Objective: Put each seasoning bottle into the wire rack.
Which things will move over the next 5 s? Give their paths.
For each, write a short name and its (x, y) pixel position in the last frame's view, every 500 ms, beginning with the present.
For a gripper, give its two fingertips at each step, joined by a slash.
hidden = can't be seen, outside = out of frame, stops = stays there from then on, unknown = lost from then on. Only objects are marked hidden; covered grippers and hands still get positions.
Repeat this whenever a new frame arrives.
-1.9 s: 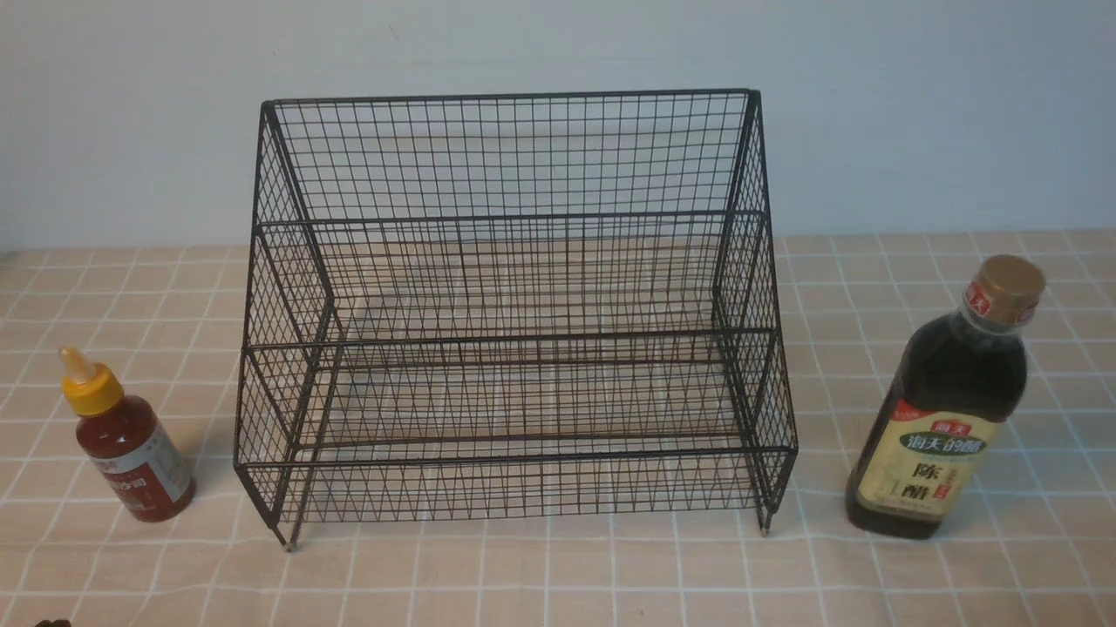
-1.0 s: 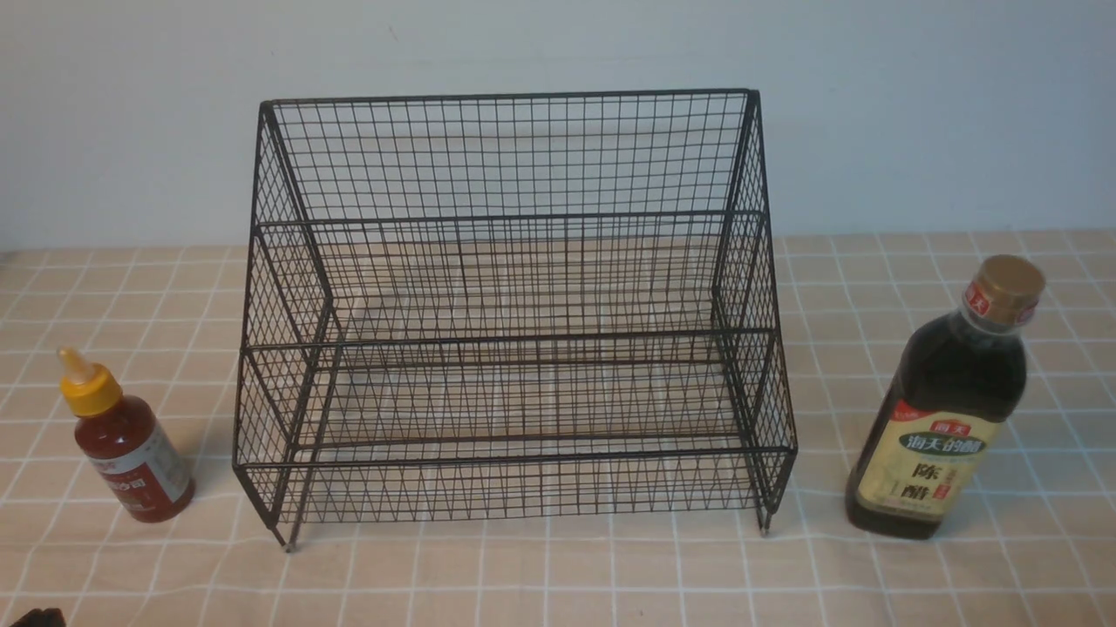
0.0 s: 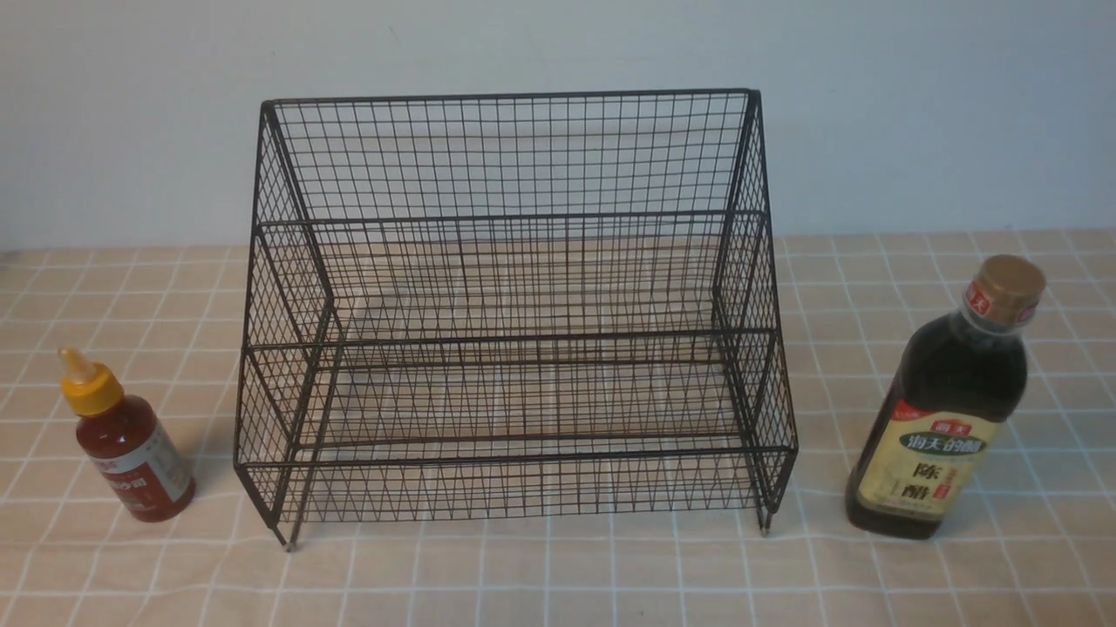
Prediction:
red sauce bottle with yellow cap: (129, 444) (129, 444) (129, 444) (129, 444) (117, 453) (87, 272) (260, 343) (346, 395) (353, 407) (359, 416) (359, 416)
robot's left gripper: outside outside (2, 365)/(47, 363) (41, 389)/(141, 387) (74, 406)/(118, 405) (19, 208)/(75, 211) (245, 259)/(296, 264) (325, 345)/(369, 351) (323, 362)/(390, 369) (328, 201)/(360, 204) (86, 230)/(86, 230)

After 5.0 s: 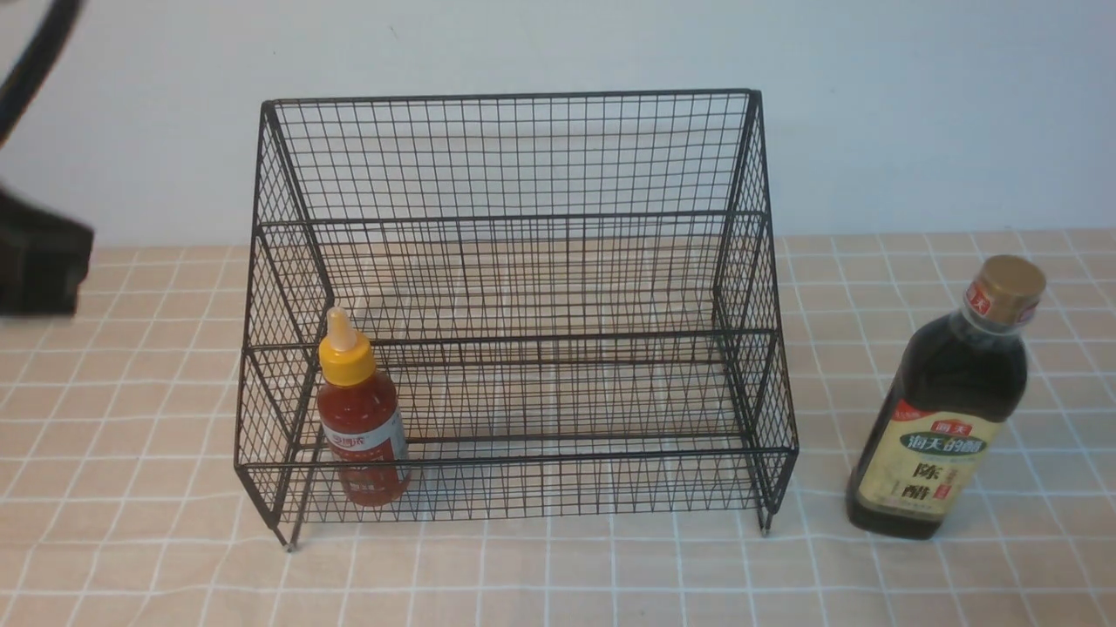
dark vinegar bottle: (943, 404) (943, 404) (943, 404) (943, 404) (944, 401) (952, 348) (960, 295) (945, 211) (878, 138) (758, 145) (746, 187)
robot's left gripper: (68, 245)/(68, 245) (83, 575)/(83, 575) (89, 565)/(89, 565) (88, 567)/(88, 567) (88, 568)/(88, 568) (89, 568)/(89, 568) (89, 568)/(89, 568) (89, 569)/(89, 569) stops
robot's right gripper: outside outside outside outside (971, 272)/(1072, 256) (958, 337)/(1019, 326) (996, 319)/(1054, 306) (994, 112)/(1057, 97) outside (773, 6)/outside (767, 46)/(818, 36)

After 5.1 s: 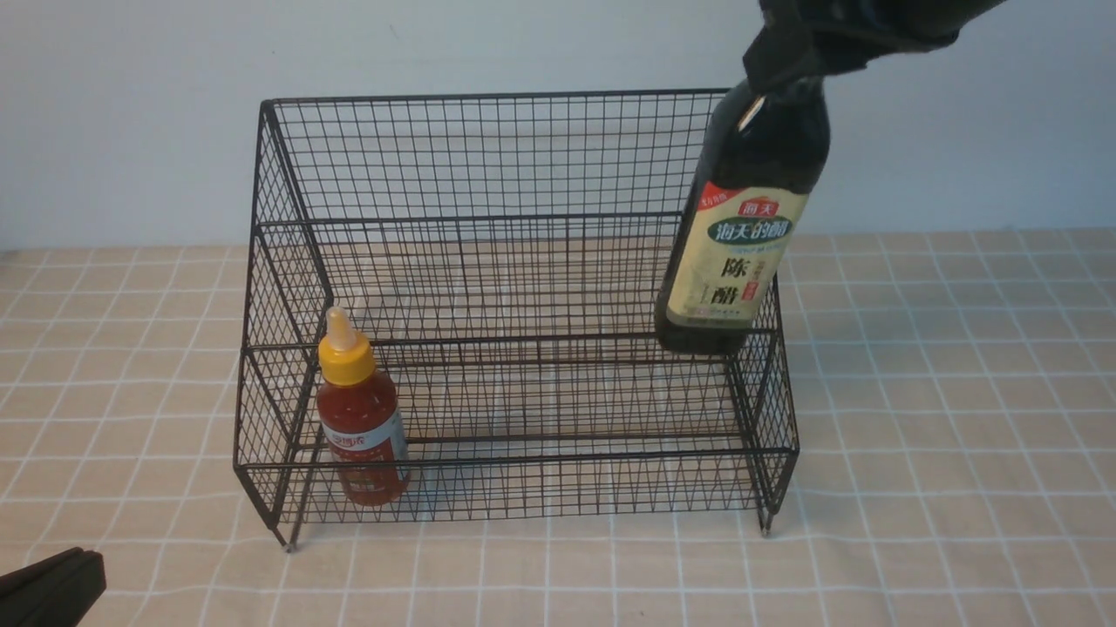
dark vinegar bottle: (746, 193) (724, 238) (701, 282) stops
robot's left gripper: (89, 577)/(89, 577) (90, 578)/(90, 578) (90, 578)/(90, 578) (90, 578)/(90, 578) (90, 578)/(90, 578) (89, 572)/(89, 572) (89, 569)/(89, 569) (89, 569)/(89, 569) (89, 569)/(89, 569) (39, 573)/(39, 573) outside
robot's right gripper: (756, 72)/(806, 62) (695, 169)/(742, 154) (681, 182)/(739, 165) outside outside outside outside stops

